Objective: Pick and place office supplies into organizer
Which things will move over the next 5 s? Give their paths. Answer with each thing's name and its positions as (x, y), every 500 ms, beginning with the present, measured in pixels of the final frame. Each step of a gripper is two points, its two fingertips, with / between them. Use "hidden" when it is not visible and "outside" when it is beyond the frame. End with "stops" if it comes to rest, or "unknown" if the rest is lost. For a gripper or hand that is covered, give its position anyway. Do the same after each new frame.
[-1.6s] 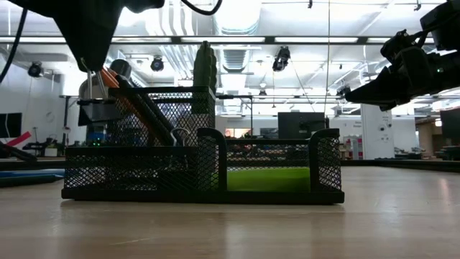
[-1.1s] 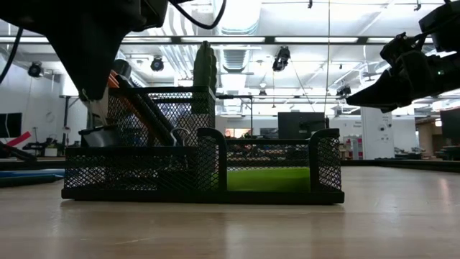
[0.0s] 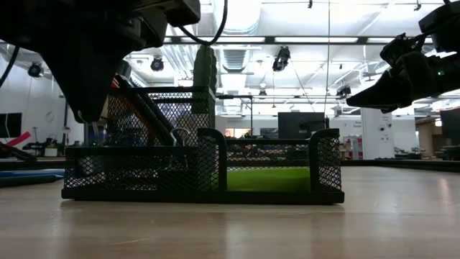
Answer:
black binder clip: (97, 158) (108, 160) (116, 163) stops
robot's left gripper: (91, 117)/(91, 117) (91, 116)/(94, 116) (67, 96)/(81, 92) (40, 34)/(58, 18) outside outside outside outside outside outside outside

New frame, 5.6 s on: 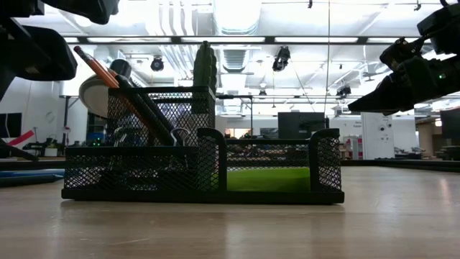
black binder clip: hidden hidden hidden (101, 131) (132, 123) (147, 123) (150, 126) (140, 146) (144, 150) (152, 163) (149, 164)
robot's left gripper: outside outside (4, 113)/(4, 113) (117, 69)/(117, 69) (134, 83)/(134, 83) (151, 88)/(151, 88) (148, 89)/(148, 89) (136, 116)/(136, 116) (148, 111)/(148, 111) (147, 111)/(147, 106) (116, 89)/(113, 76)

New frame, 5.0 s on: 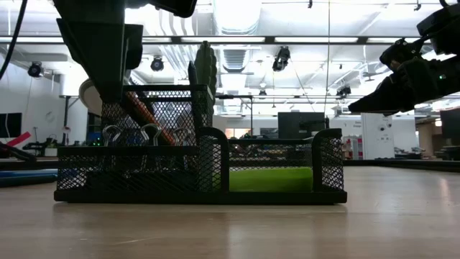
robot's left gripper: (116, 89)/(113, 76) (92, 81)/(88, 70) (99, 30)/(98, 13) outside outside outside outside outside outside outside outside

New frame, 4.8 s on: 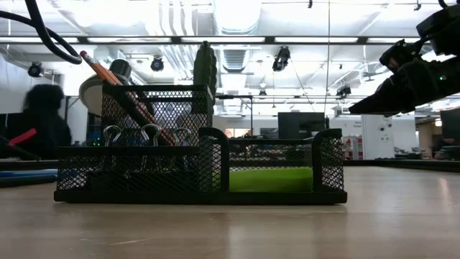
purple eraser: hidden hidden (47, 63) (109, 82) (148, 103) (144, 117) (151, 153) (157, 175) stops
robot's left gripper: outside outside outside (145, 81)/(145, 80) (156, 117)/(156, 117) (156, 124)/(155, 124) (156, 125)/(153, 125) (159, 113)/(154, 112) (179, 46)/(179, 35) outside outside

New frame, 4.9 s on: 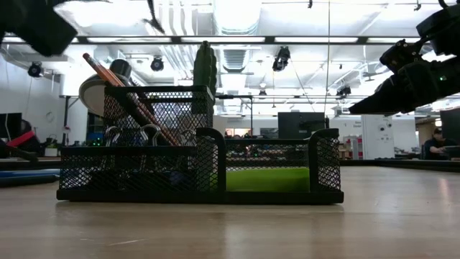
black pen: (26, 181) (26, 181) (26, 181) (26, 181) (26, 181) (26, 181) (23, 181) (19, 179) hidden hidden (34, 33)

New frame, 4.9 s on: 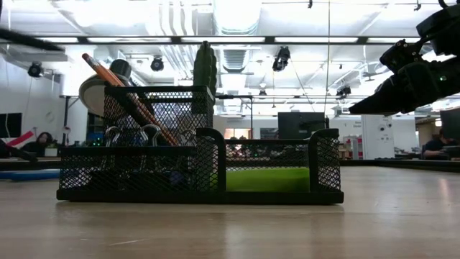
black pen: (22, 39) (83, 8) (174, 14) (224, 27) (213, 24) (201, 26) (204, 34) (198, 36) (195, 43) (196, 51) (195, 53)
robot's left gripper: outside outside (165, 36)/(165, 35) (226, 27)/(226, 26) (216, 21)/(216, 20) (189, 31)/(189, 31) (204, 27)/(205, 26) (195, 29)/(195, 28) (193, 44)/(194, 43) (194, 58)/(195, 57) (193, 58)/(195, 57)

